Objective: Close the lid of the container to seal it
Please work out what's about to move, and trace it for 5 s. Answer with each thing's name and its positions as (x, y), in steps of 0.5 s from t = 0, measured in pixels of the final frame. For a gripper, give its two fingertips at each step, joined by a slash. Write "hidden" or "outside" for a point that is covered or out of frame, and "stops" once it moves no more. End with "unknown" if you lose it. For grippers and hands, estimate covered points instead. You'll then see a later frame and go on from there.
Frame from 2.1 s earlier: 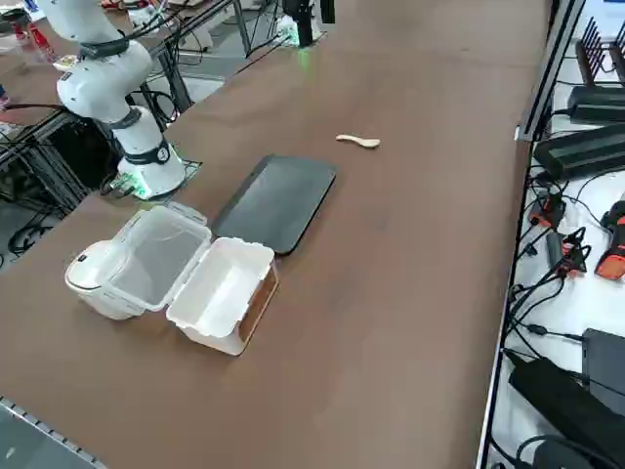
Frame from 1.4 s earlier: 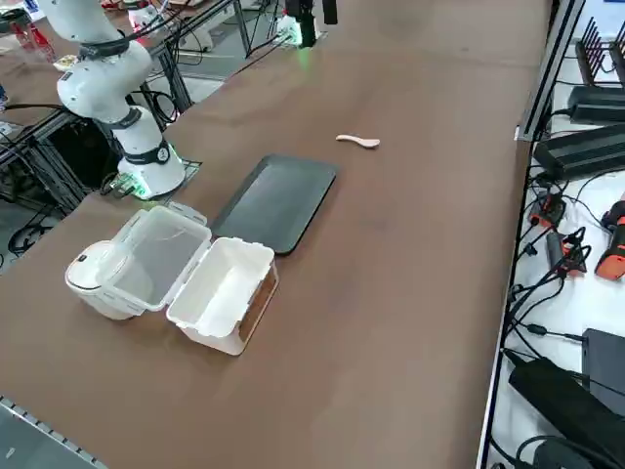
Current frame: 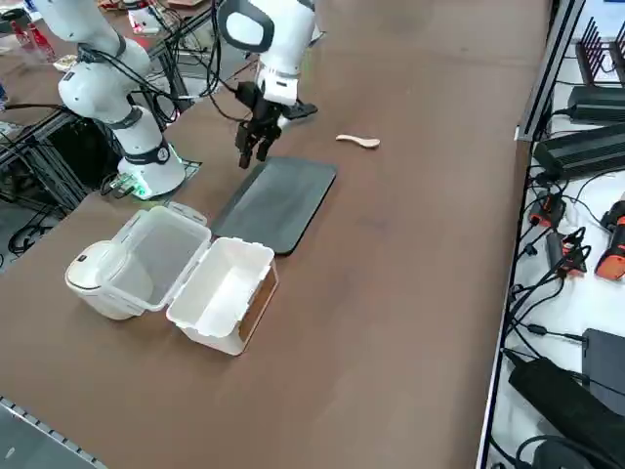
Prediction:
gripper: (243, 168)/(260, 161) (222, 199)/(228, 198) (205, 210)/(206, 210) (193, 216)/(194, 216) (185, 217)/(185, 217) (179, 225)/(179, 225) (174, 228)/(174, 228) stops

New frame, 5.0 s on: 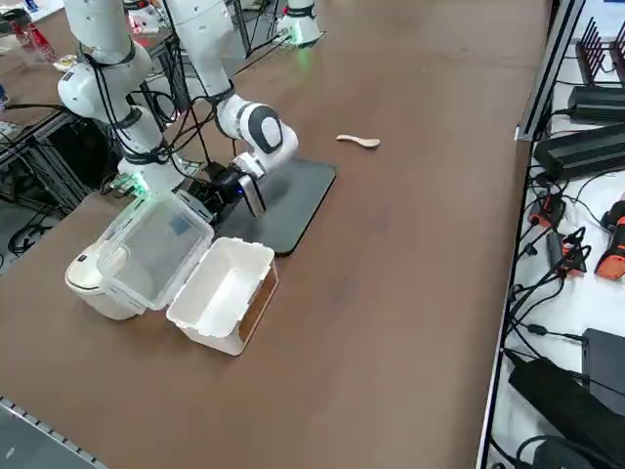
translucent hinged container lid: (157, 250) (171, 248) (201, 269) (217, 279) stops
gripper: (173, 229)/(174, 229) (187, 216)/(187, 217) (199, 208)/(199, 209) (211, 192)/(212, 193) (218, 193)/(219, 193) (230, 217)/(231, 217) (236, 248)/(237, 248) (243, 266)/(244, 265) (250, 274)/(250, 274) (251, 276)/(252, 275) (247, 261)/(248, 261)

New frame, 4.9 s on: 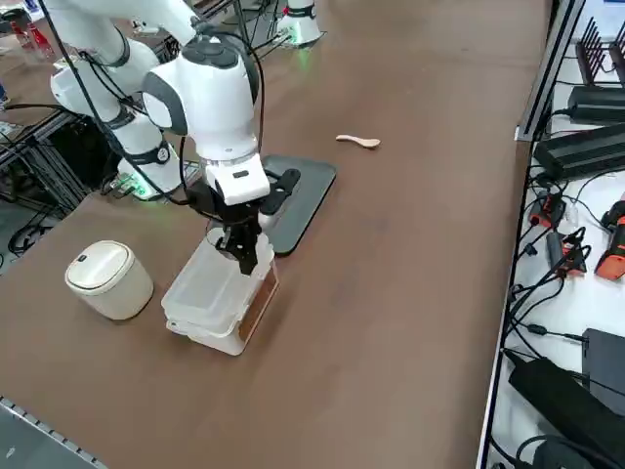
gripper: (248, 268)/(249, 267) (242, 248)/(242, 247) (238, 259)/(238, 258) (244, 268)/(244, 268) (247, 274)/(247, 274) (247, 275)/(247, 274) (247, 275)/(247, 274) (247, 275)/(247, 274) (248, 270)/(248, 269) (243, 241)/(244, 240) (245, 184)/(246, 183)

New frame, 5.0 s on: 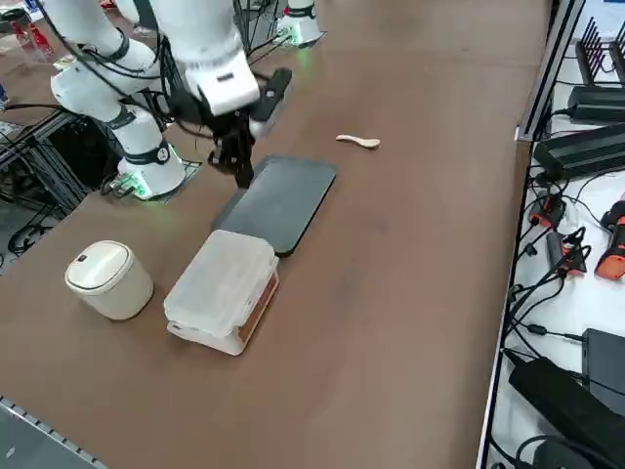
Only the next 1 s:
gripper: (245, 184)/(246, 183) (255, 110)/(257, 107) (278, 60)/(292, 47)

